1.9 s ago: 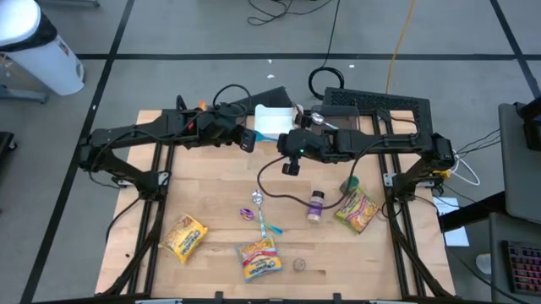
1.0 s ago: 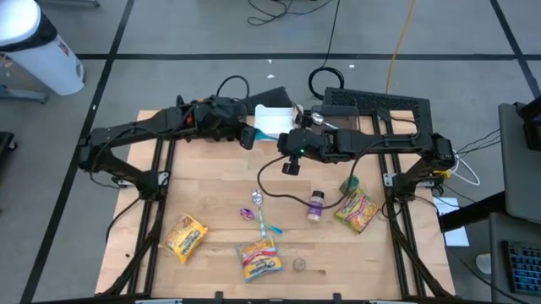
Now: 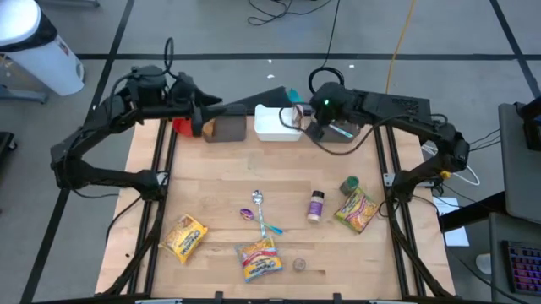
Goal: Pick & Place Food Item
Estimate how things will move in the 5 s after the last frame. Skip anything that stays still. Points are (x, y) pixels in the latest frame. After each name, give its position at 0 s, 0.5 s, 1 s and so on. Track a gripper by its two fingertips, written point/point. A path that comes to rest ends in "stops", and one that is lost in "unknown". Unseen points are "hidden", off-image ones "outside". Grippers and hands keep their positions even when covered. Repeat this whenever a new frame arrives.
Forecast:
teal plastic spoon: (301, 105) (324, 95) (330, 103) (329, 118) (329, 123) (329, 124) (329, 126) (330, 127) (329, 130) (327, 135) (326, 135)
robot's left gripper: (223, 101)/(227, 110) (248, 121)/(247, 128) (257, 110)/(258, 116) (260, 110)/(261, 115) (260, 108)/(261, 113) (259, 107)/(261, 112) (259, 107)/(261, 112) (259, 108)/(261, 112) (259, 108)/(261, 112) (258, 105)/(260, 110) (237, 112)/(237, 116)
robot's right gripper: (315, 113)/(315, 112) (332, 99)/(333, 98) (336, 113)/(337, 112) (334, 123)/(335, 123) (335, 128)/(335, 127) (334, 128)/(334, 127) (335, 133)/(336, 132) (334, 133)/(335, 132) (333, 134)/(335, 131) (330, 124)/(332, 121) (324, 114)/(327, 111)

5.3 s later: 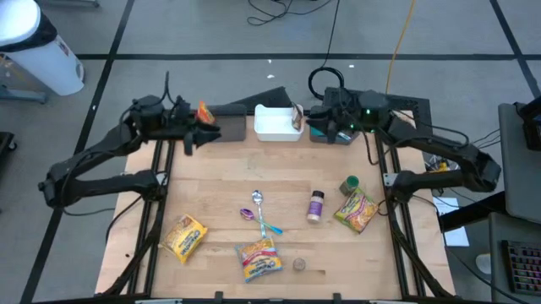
robot's left gripper: (222, 130)/(222, 136) (218, 166)/(218, 174) (224, 188)/(224, 194) (233, 182)/(232, 188) (240, 176)/(240, 179) (283, 202)/(285, 208) (262, 197)/(266, 204) (247, 188)/(251, 192) (250, 190)/(255, 194) (255, 195)/(259, 199) (257, 195)/(258, 195)
robot's right gripper: (306, 121)/(307, 117) (270, 150)/(272, 146) (255, 168)/(256, 166) (258, 159)/(257, 155) (300, 183)/(299, 174) (309, 202)/(310, 192) (309, 207)/(308, 197) (309, 206)/(308, 197) (307, 200)/(307, 191) stops

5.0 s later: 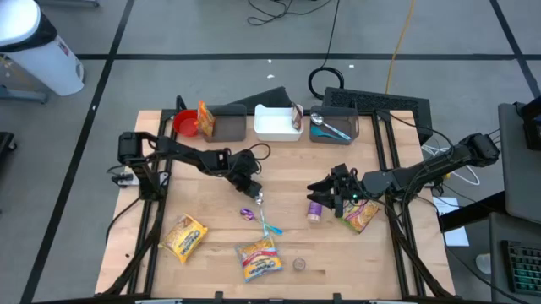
silver spoon with patterned handle: (262, 213) (270, 191) (276, 159) (290, 146) (292, 142) (292, 141) (293, 139) (293, 138) (298, 127) (330, 91) (332, 100)
robot's left gripper: (257, 195)/(258, 195) (264, 172)/(264, 172) (261, 141)/(262, 141) (272, 128)/(272, 128) (277, 124)/(277, 124) (277, 124)/(277, 124) (277, 124)/(277, 124) (282, 123)/(285, 126) (275, 110)/(278, 116) (219, 89)/(221, 98) (223, 99)/(226, 108)
robot's right gripper: (307, 196)/(307, 188) (306, 194)/(307, 186) (305, 173)/(309, 164) (292, 155)/(299, 143) (292, 150)/(300, 139) (295, 148)/(302, 139) (297, 144)/(297, 143) (297, 144)/(298, 143) (303, 134)/(304, 133) (329, 101)/(330, 101) (334, 108)/(334, 107)

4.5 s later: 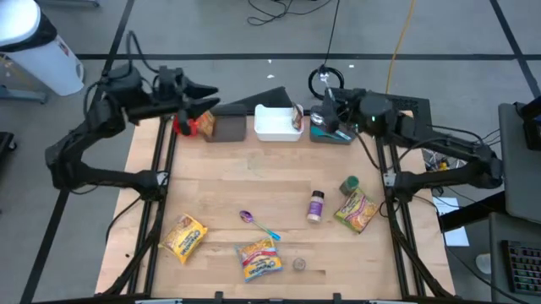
silver spoon with patterned handle: (330, 91) (332, 100) (334, 109) (336, 118) (333, 123) (332, 126) stops
robot's left gripper: (219, 89)/(221, 98) (223, 99)/(226, 108) (253, 95)/(256, 102) stops
robot's right gripper: (329, 101)/(330, 101) (334, 108)/(334, 107) (338, 113)/(338, 113) (339, 123)/(339, 122) (336, 127)/(337, 127) (335, 131)/(335, 130) (333, 130)/(334, 129) (335, 133)/(335, 133) (334, 134)/(335, 133) (333, 134)/(334, 132) (332, 121)/(335, 117)

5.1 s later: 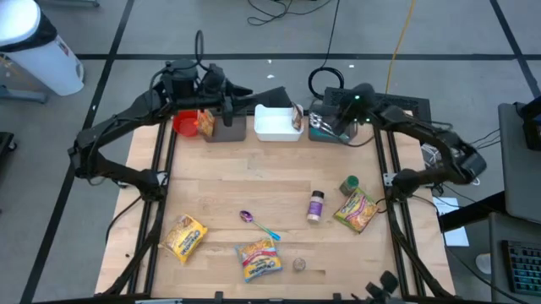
robot's left gripper: (252, 91)/(255, 98) (221, 114)/(223, 122) (229, 152)/(228, 159) (232, 165)/(230, 172) (233, 159)/(231, 166) (240, 145)/(237, 151) (265, 160)/(264, 165) (268, 148)/(266, 153) (267, 145)/(265, 150) stops
robot's right gripper: (333, 115)/(337, 111) (328, 104)/(333, 101) (302, 135)/(307, 129) (313, 175)/(319, 167) (321, 190)/(325, 183) (319, 193)/(323, 185) (326, 193)/(331, 180) (326, 178)/(331, 166) (321, 172)/(325, 160) (322, 173)/(327, 160) (335, 179)/(342, 166)

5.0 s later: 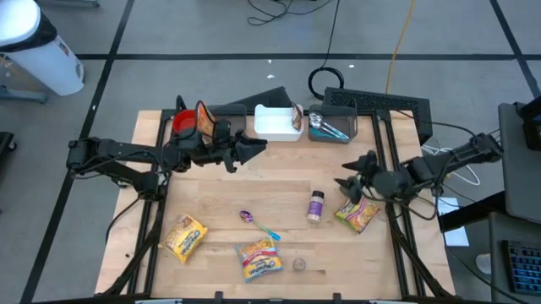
green-capped spice bottle: (349, 186) (349, 186) (349, 186) (349, 186) (349, 186) (348, 186) (345, 186) (342, 187) (337, 185) (329, 178) (321, 175)
robot's left gripper: (268, 142)/(266, 147) (268, 143)/(267, 147) (269, 143)/(268, 147) (269, 143)/(268, 147) (269, 144)/(269, 148) (269, 146)/(269, 149) (269, 146)/(269, 150) (269, 146)/(269, 150) (269, 149)/(270, 153) (271, 156)/(272, 161) (304, 174)/(304, 181)
robot's right gripper: (335, 179)/(342, 166) (341, 186)/(348, 174) (347, 185)/(354, 173) (348, 186)/(356, 175) (347, 187)/(355, 176) (345, 187)/(353, 178) (344, 192)/(350, 184) (341, 191)/(347, 184) (335, 191)/(340, 184) (324, 188)/(326, 179) (317, 183)/(317, 174)

